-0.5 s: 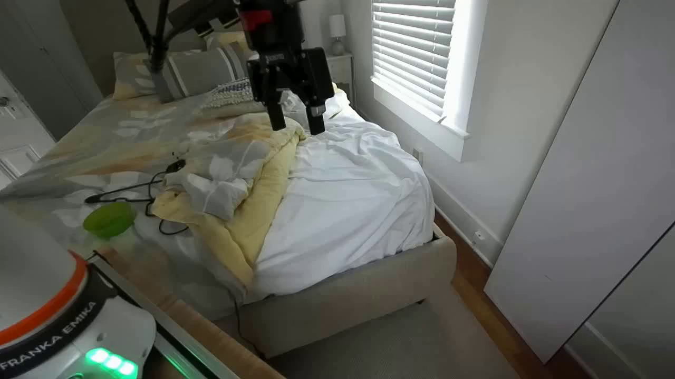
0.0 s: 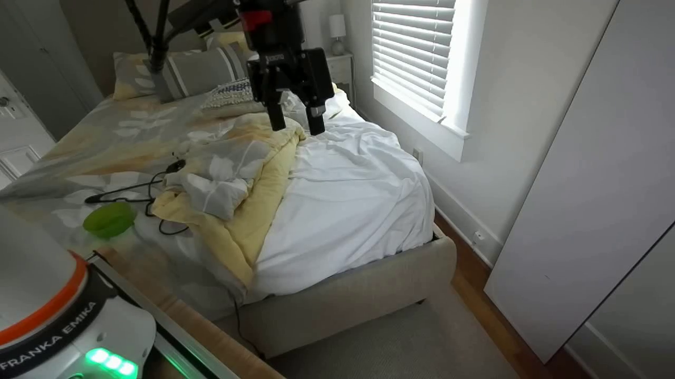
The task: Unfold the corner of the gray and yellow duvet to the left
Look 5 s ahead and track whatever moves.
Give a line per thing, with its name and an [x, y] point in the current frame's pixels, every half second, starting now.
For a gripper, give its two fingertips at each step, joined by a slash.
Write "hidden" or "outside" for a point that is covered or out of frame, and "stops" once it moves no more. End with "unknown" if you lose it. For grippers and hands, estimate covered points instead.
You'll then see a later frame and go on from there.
gripper: [318, 132]/[282, 130] [289, 126]/[254, 124] [227, 137]/[194, 128] [224, 162]/[191, 147] [230, 165]/[197, 150] [233, 179]/[202, 163] [247, 197]/[220, 181] [252, 206]/[228, 188] [240, 207]/[220, 188] [230, 201]/[223, 194] [209, 177]/[207, 175]

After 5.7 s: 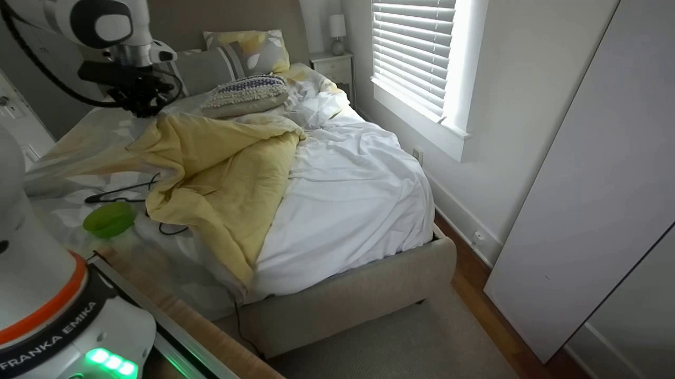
gripper: [149, 127]/[145, 126] [114, 110]/[111, 110] [118, 109]/[114, 109] [100, 93]/[96, 94] [64, 102]/[60, 104] [48, 117]/[45, 118] [51, 114]/[37, 119] [72, 77]/[38, 86] [127, 66]/[95, 74] [135, 80]/[103, 86] [135, 86]/[105, 89]

